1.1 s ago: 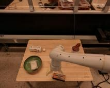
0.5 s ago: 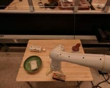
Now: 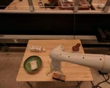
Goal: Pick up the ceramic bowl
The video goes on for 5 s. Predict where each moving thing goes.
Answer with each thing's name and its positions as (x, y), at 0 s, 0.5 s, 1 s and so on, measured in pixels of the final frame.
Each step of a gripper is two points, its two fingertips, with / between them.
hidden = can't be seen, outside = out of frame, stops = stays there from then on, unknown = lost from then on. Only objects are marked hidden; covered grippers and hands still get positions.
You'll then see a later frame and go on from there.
robot's right gripper: (61, 74)/(47, 76) (61, 74)/(47, 76) (58, 65)/(45, 66) (55, 52)/(42, 54) (55, 52)/(42, 54) (51, 58)/(39, 58) (48, 60)/(38, 59) (45, 60)/(39, 60) (44, 61)/(38, 60) (43, 62)/(37, 62) (41, 64)/(36, 64)

